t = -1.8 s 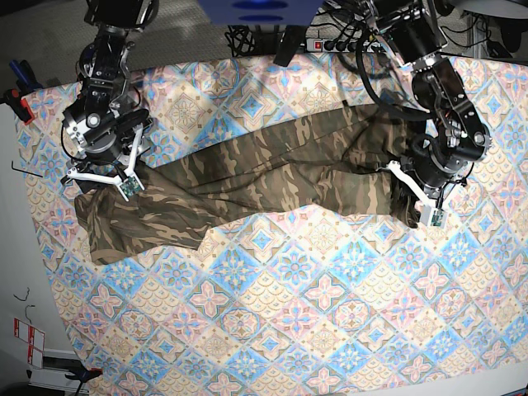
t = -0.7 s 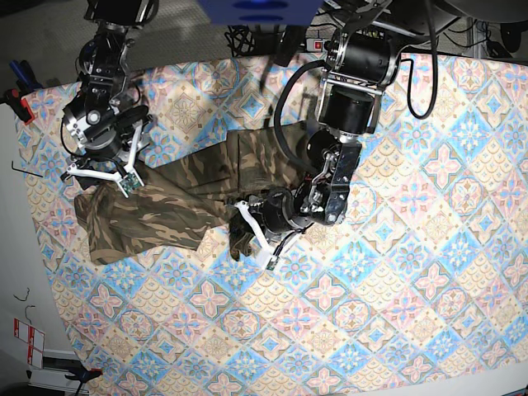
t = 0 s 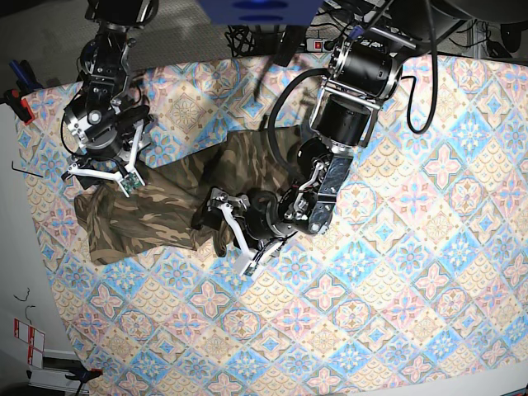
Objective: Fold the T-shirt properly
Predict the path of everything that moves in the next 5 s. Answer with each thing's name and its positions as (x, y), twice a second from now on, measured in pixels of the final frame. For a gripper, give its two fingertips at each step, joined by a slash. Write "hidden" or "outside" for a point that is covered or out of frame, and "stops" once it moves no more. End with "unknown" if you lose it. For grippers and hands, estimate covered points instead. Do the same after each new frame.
camouflage T-shirt: (198, 193) (198, 193) (199, 194) (199, 194) (201, 194) (204, 193) (205, 191) (182, 189) (196, 187) (210, 184) (217, 181)
robot's left gripper: (233, 231)/(198, 212) (181, 250)/(151, 217) (302, 209)/(270, 176) (346, 187)/(312, 158) (345, 186)/(311, 156) (345, 182)/(311, 153) (347, 177)/(314, 150) (314, 174)/(292, 156) (292, 182)/(270, 168) (278, 182)/(256, 167) (292, 178)/(269, 166)
robot's right gripper: (123, 154)/(96, 171) (122, 155)/(95, 171) (111, 183)/(83, 197) (99, 211)/(60, 216) (106, 208)/(74, 202) (123, 225)/(97, 215) (112, 207)/(109, 206) (74, 213)/(71, 213) (90, 202)/(87, 203) (155, 196)/(153, 198) (234, 187)/(232, 190)

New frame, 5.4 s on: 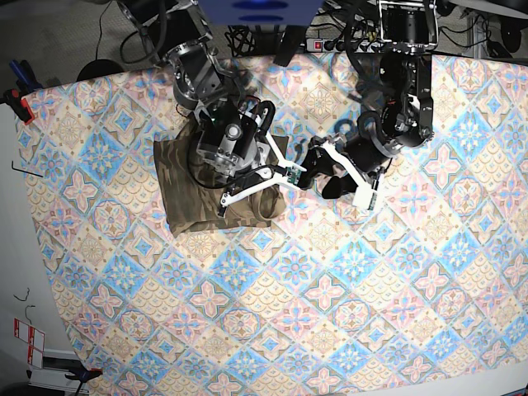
robot's left gripper: (323, 183)/(298, 172) (345, 172)/(320, 162) (316, 180)/(292, 156) (250, 133)/(250, 132) (242, 126)/(242, 125) (229, 108)/(228, 107) (249, 93)/(248, 92) (253, 100)/(253, 99) (288, 137)/(287, 136) (303, 177)/(302, 176) (263, 195)/(262, 195)
robot's right gripper: (239, 173)/(238, 175) (270, 189)/(260, 214) (197, 226)/(194, 230) (163, 217)/(161, 219) (200, 194)/(198, 195) (168, 224)/(166, 225) (186, 225)/(184, 227) (190, 227)/(188, 229) (153, 212)/(151, 213) (142, 170)/(140, 172) (171, 153)/(170, 155)

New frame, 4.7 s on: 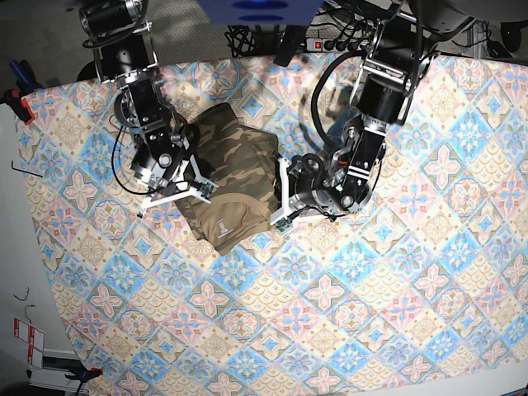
camouflage T-shirt: (228, 176) (219, 177) (214, 178) stops
robot's left gripper: (295, 180)/(295, 180) (253, 199)/(252, 199) (274, 204)/(274, 204) (305, 209)/(304, 208) (345, 174)/(344, 173) (368, 126)/(367, 126) (362, 59)/(360, 59) (357, 4)/(356, 4) (365, 8)/(364, 8) (369, 14)/(368, 14) (370, 13)/(369, 13)
robot's right gripper: (155, 174)/(154, 176) (172, 149)/(171, 151) (144, 184)/(142, 186) (103, 183)/(101, 184) (91, 123)/(89, 124) (100, 88)/(98, 89) (97, 64)/(95, 65) (111, 43)/(109, 44) (126, 39)/(124, 39) (159, 18)/(157, 18) (187, 32)/(186, 32)

